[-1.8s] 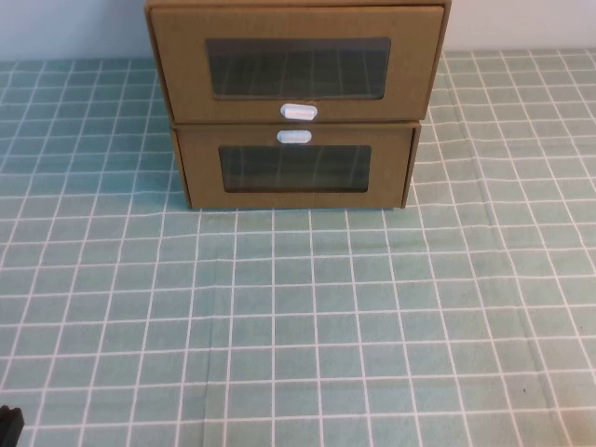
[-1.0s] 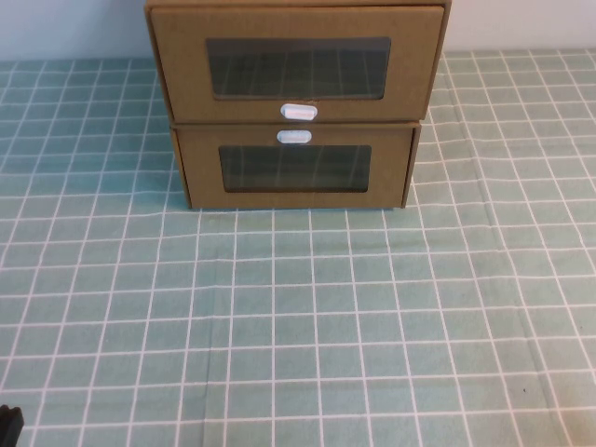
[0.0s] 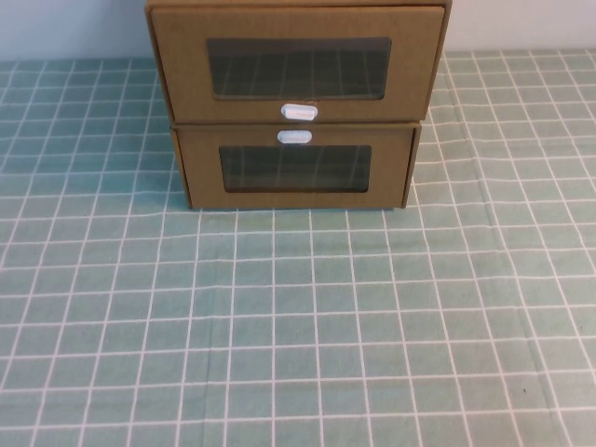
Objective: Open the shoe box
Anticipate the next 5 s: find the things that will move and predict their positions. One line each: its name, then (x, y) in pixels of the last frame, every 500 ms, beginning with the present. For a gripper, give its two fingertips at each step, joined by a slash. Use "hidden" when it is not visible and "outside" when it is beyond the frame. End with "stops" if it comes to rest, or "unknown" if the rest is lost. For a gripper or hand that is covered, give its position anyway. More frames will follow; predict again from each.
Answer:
brown cardboard shoe box drawer: (298, 64) (298, 64) (298, 64) (298, 64) (298, 64) (302, 73) (304, 79) (304, 79) (303, 79) (303, 95) (302, 111)
left gripper: outside outside outside (97, 65)/(103, 88) outside (328, 3)/(330, 8) (328, 3)/(330, 9) (327, 3)/(329, 9) (325, 3)/(327, 9) (321, 1)/(323, 6) (318, 0)/(320, 3)
right gripper: outside outside outside (520, 140)/(531, 128) (446, 165)/(460, 144) (355, 168)/(367, 144) (315, 150)/(322, 126) (306, 137)/(310, 116) (301, 130)/(304, 118) (301, 169)/(304, 159) (301, 208)/(304, 195)

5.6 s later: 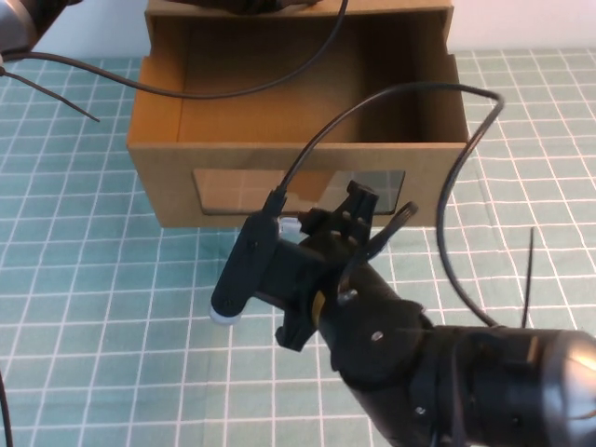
left gripper: (317, 0)/(319, 3) (333, 0)/(335, 4) outside outside (40, 211)/(55, 227) (46, 258)/(61, 270) outside outside outside (1, 413)/(9, 413) (1, 413)/(9, 413)
right gripper: (299, 233)/(304, 215) (279, 250)/(304, 207) (554, 140)/(573, 98) outside outside outside outside outside outside outside outside

